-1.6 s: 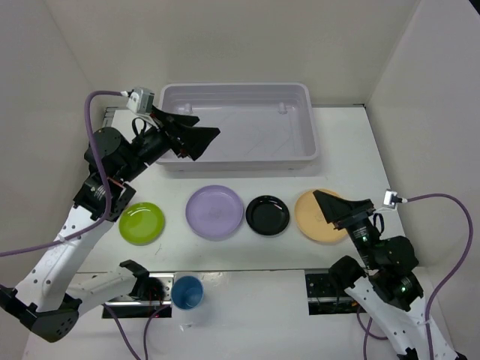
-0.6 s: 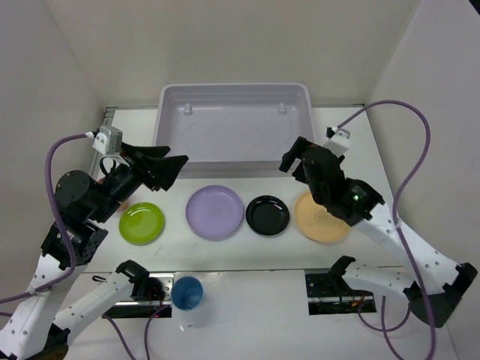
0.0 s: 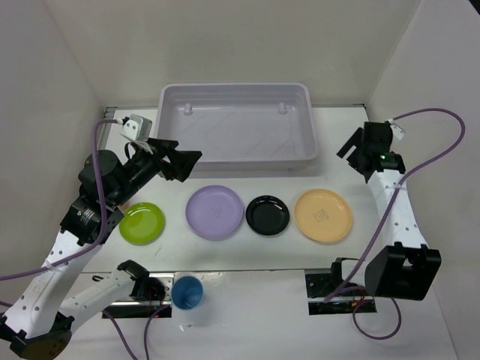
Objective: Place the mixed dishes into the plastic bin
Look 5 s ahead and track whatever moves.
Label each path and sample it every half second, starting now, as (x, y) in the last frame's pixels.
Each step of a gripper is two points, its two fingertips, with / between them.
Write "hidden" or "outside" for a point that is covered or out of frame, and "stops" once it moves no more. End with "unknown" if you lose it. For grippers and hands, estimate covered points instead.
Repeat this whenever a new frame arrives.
robot's left gripper: (179, 142)/(200, 152) (186, 149)/(207, 161) (187, 151)/(207, 164) (184, 152)/(205, 166) (182, 154)/(203, 169) (184, 155)/(204, 169) (188, 156)/(208, 170) stops
robot's right gripper: (346, 155)/(366, 170) (332, 178)/(354, 187) (321, 184)/(344, 192) (267, 208)/(288, 208) (276, 229)/(293, 228) (280, 226)/(297, 229) (286, 222)/(302, 227) (286, 215)/(299, 219) (295, 207)/(304, 210) (299, 209)/(303, 210) (303, 208)/(303, 208)

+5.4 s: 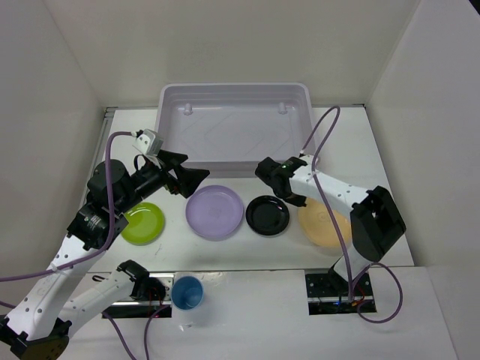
orange plate: (326, 220) (307, 181) (284, 135) (272, 109) (276, 120) (270, 127) (265, 129) stops
robot's left gripper: (188, 156)/(208, 170) (188, 156)/(208, 170) (187, 157)/(207, 171) (184, 158)/(205, 171) (183, 158)/(205, 170) (183, 158)/(205, 169) (179, 158)/(201, 169) (172, 157)/(195, 169) stops
robot's right gripper: (304, 201)/(304, 201) (284, 160)/(284, 160) (255, 123)/(255, 123) (250, 102)/(250, 102) (253, 119)/(253, 119) (245, 126)/(249, 125) (241, 117)/(255, 115) (279, 126)/(304, 130) (285, 195)/(300, 201) (284, 202)/(294, 208) (280, 205)/(286, 208)

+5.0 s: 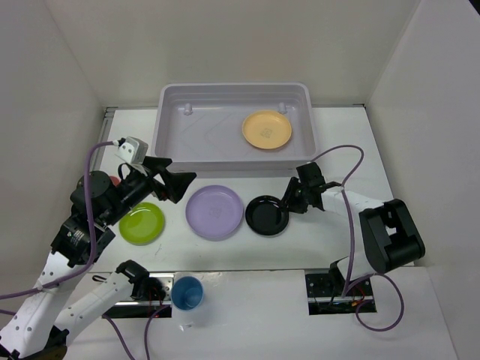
black plate: (267, 215) (261, 203) (265, 195) (255, 174) (229, 139) (215, 124) (217, 131) (218, 134) stops
robot's left gripper: (173, 159)/(195, 172) (173, 159)/(196, 172) (173, 160)/(196, 172) (174, 159)/(196, 171) (163, 156)/(188, 164) (155, 158)/(182, 163) (129, 160)/(159, 157) (120, 159)/(149, 153) (123, 167)/(150, 162) (119, 176)/(145, 170) (112, 180)/(135, 173)
robot's right gripper: (280, 205)/(287, 209) (281, 208)/(281, 208) (288, 200)/(288, 200) (274, 170)/(274, 170) (245, 134)/(245, 134) (229, 122)/(229, 122) (226, 126)/(234, 129) (243, 92)/(260, 96) (264, 85)/(287, 88) (273, 138)/(294, 137) (262, 146)/(281, 143)

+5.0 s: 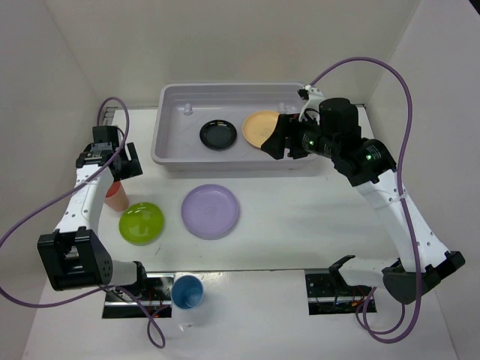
salmon pink cup: (115, 195) (115, 195) (114, 191) (121, 107) (174, 95) (185, 110) (189, 119) stops
robot's left gripper: (112, 180)/(135, 173) (120, 187)/(130, 184) (121, 182)/(121, 182) (114, 99)/(114, 99) (186, 86)/(186, 86) (190, 106)/(190, 106) (190, 115)/(195, 115) (181, 109)/(200, 110) (143, 59)/(170, 59) (125, 96)/(154, 94) (108, 101)/(139, 98)
robot's right gripper: (262, 146)/(281, 143) (262, 146)/(281, 142) (262, 147)/(281, 143) (261, 145)/(280, 142) (266, 151)/(285, 150) (270, 153)/(290, 153) (273, 155)/(292, 155) (259, 171)/(278, 168) (197, 267)/(212, 249) (185, 296)/(198, 276) (192, 275)/(192, 275)

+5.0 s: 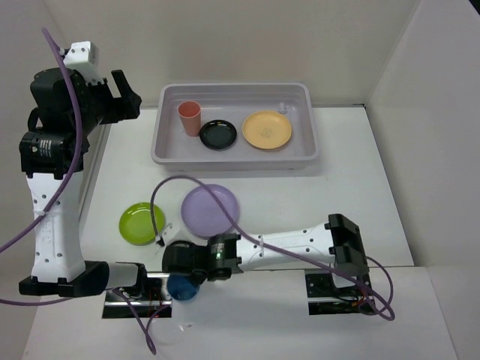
blue cup: (183, 285) (204, 150) (230, 119) (240, 102) (242, 108) (243, 108) (244, 107) (246, 102) stops
robot's left gripper: (108, 101)/(139, 98) (101, 102)/(133, 101) (104, 108)/(136, 106) (107, 108)/(138, 106) (108, 109)/(139, 107) (109, 110)/(140, 108) (110, 112)/(141, 110) (111, 113)/(142, 111) (124, 131)/(153, 130) (126, 132)/(154, 133) (123, 139)/(153, 139)
robot's right gripper: (192, 271)/(192, 271) (222, 85)/(222, 85) (244, 115)/(244, 115) (249, 105)/(249, 105) (247, 107)/(257, 110) (244, 99)/(260, 104) (245, 94)/(262, 98) (253, 44)/(276, 49) (237, 97)/(270, 96) (258, 190)/(260, 191) (219, 222)/(229, 222)

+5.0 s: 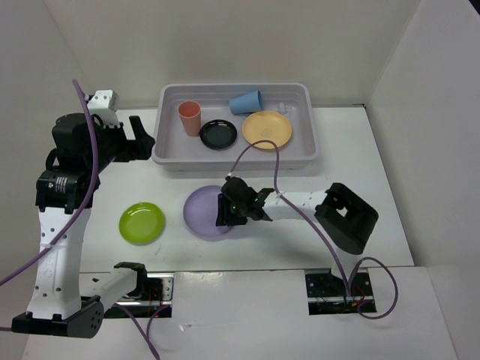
purple plate: (212, 212) (213, 212) (213, 212) (213, 212) (207, 216) (224, 166) (241, 120) (253, 124) (264, 128) (272, 131) (272, 131)
robot's right gripper: (217, 223)/(228, 223) (217, 211)/(227, 211) (233, 204)/(244, 205) (237, 213)/(244, 214) (234, 212)/(234, 212) (221, 190)/(221, 190) (268, 125)/(268, 125) (275, 132)/(275, 132) (287, 130)/(289, 132) (266, 104)/(282, 113) (169, 228)/(185, 223)

